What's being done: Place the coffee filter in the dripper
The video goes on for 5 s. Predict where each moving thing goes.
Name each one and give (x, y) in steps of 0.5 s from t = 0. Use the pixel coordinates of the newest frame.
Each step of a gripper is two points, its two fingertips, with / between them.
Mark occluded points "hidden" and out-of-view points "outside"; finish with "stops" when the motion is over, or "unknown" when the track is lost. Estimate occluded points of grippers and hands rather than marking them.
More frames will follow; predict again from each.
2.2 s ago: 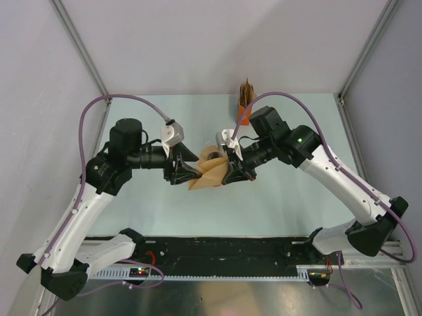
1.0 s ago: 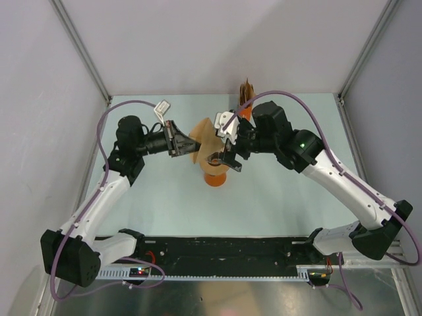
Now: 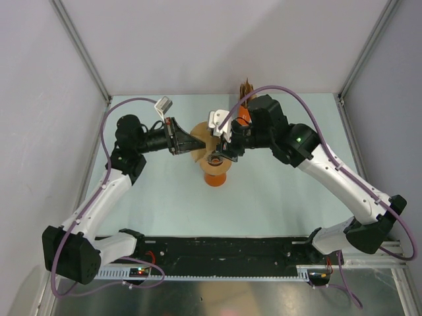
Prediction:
brown paper coffee filter: (205, 140) (206, 140) (206, 140) (207, 140) (208, 139) (210, 139) (212, 140) (214, 143) (213, 154) (212, 161) (214, 162)
robot's left gripper: (206, 145)/(206, 145) (206, 144)/(206, 144) (207, 143)/(207, 143) (207, 143)/(207, 143) (209, 143)/(209, 143) (209, 143)/(209, 143) (210, 143)/(210, 143) (197, 134)/(201, 142) (198, 144)/(205, 161) (201, 145)/(207, 163) (214, 161)/(214, 161)
robot's right gripper: (212, 153)/(214, 137) (214, 154)/(215, 137) (214, 152)/(216, 134) (214, 156)/(216, 130) (214, 150)/(215, 133) (214, 150)/(214, 137) (215, 145)/(215, 144) (220, 151)/(220, 151) (218, 164)/(218, 164) (216, 172)/(216, 172) (218, 178)/(216, 169)

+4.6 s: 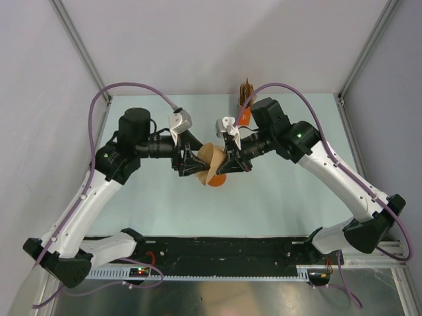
brown paper coffee filter: (212, 162) (214, 162) (216, 156) (216, 155) (218, 158) (218, 159) (218, 159) (220, 160) stops
robot's left gripper: (206, 149)/(211, 166) (214, 159)/(214, 159) (217, 157)/(217, 157) (219, 162)/(219, 162) stops
robot's right gripper: (216, 173)/(216, 173) (223, 180)/(220, 163) (221, 175)/(223, 150) (218, 162)/(219, 149) (220, 165)/(222, 145) (219, 159)/(219, 155) (218, 165)/(219, 152) (217, 164)/(218, 150) (217, 159)/(217, 152) (217, 154)/(217, 152) (227, 167)/(228, 149)

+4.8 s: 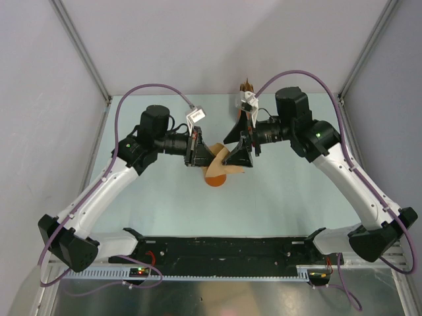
brown paper coffee filter: (221, 162) (220, 161) (221, 158) (224, 150) (224, 144) (220, 144) (217, 146) (215, 150) (215, 154) stops
robot's left gripper: (220, 164)/(220, 164) (220, 163)/(220, 163) (220, 163)/(220, 163) (215, 154)/(218, 162) (191, 143)/(194, 164) (210, 149)/(213, 169) (213, 162)/(213, 162) (214, 167)/(214, 167) (212, 162)/(212, 162) stops
robot's right gripper: (222, 162)/(223, 142) (230, 167)/(230, 161) (228, 162)/(228, 159) (229, 155)/(229, 155) (228, 151)/(228, 151) (223, 152)/(223, 152) (219, 153)/(219, 153) (223, 150)/(223, 147) (240, 156)/(241, 147) (231, 165)/(233, 157) (231, 165)/(231, 161)

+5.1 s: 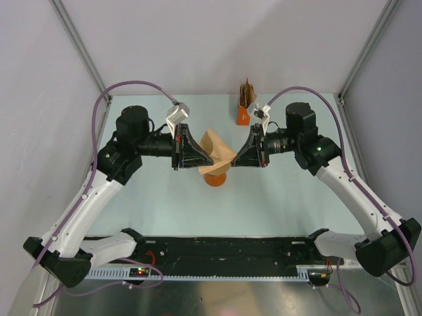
brown paper coffee filter: (215, 154) (214, 154) (215, 149) (219, 150) (223, 150) (228, 150) (234, 153) (240, 156) (235, 152) (230, 148) (225, 146)
robot's left gripper: (214, 161)/(214, 161) (214, 161)/(214, 161) (213, 164)/(213, 164) (218, 166)/(218, 166) (218, 165)/(218, 165) (219, 162)/(219, 162) (210, 130)/(217, 160) (188, 138)/(199, 167) (202, 151)/(207, 179) (179, 140)/(192, 158) (179, 143)/(192, 158)
robot's right gripper: (231, 163)/(231, 163) (230, 163)/(230, 163) (248, 149)/(256, 136) (243, 136)/(256, 126) (231, 144)/(245, 135) (232, 147)/(234, 146) (243, 140)/(243, 140) (247, 145)/(247, 145) (240, 143)/(240, 143) (234, 138)/(234, 138) (229, 141)/(229, 141)

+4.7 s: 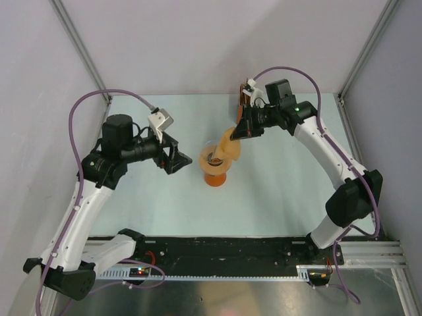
brown paper coffee filter: (228, 146) (223, 147) (219, 147) (217, 150) (216, 153) (216, 155) (217, 156) stops
robot's left gripper: (178, 143)/(192, 159) (177, 142)/(191, 156) (174, 134)/(188, 143) (163, 128)/(178, 135) stops
robot's right gripper: (231, 138)/(231, 138) (224, 140)/(232, 141) (221, 122)/(223, 120) (221, 148)/(221, 148) (218, 158)/(219, 158) (215, 164)/(217, 157) (215, 162)/(217, 157) (219, 158)/(220, 156) (220, 163)/(220, 162) stops

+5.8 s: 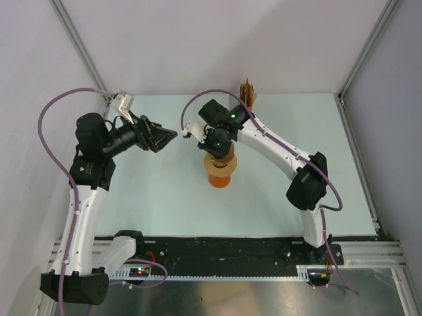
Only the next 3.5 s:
robot's left gripper: (162, 125)/(176, 132) (165, 123)/(178, 129) (202, 140)/(206, 141) (210, 144)/(213, 145) (212, 150)/(215, 151) (212, 150)/(215, 151) (208, 137)/(215, 143) (153, 122)/(172, 128)
robot's right gripper: (217, 158)/(218, 156) (221, 142)/(222, 139) (236, 139)/(238, 138) (228, 146)/(230, 145) (228, 151)/(229, 151) (228, 153)/(229, 153) (223, 146)/(227, 143) (266, 133)/(280, 125)

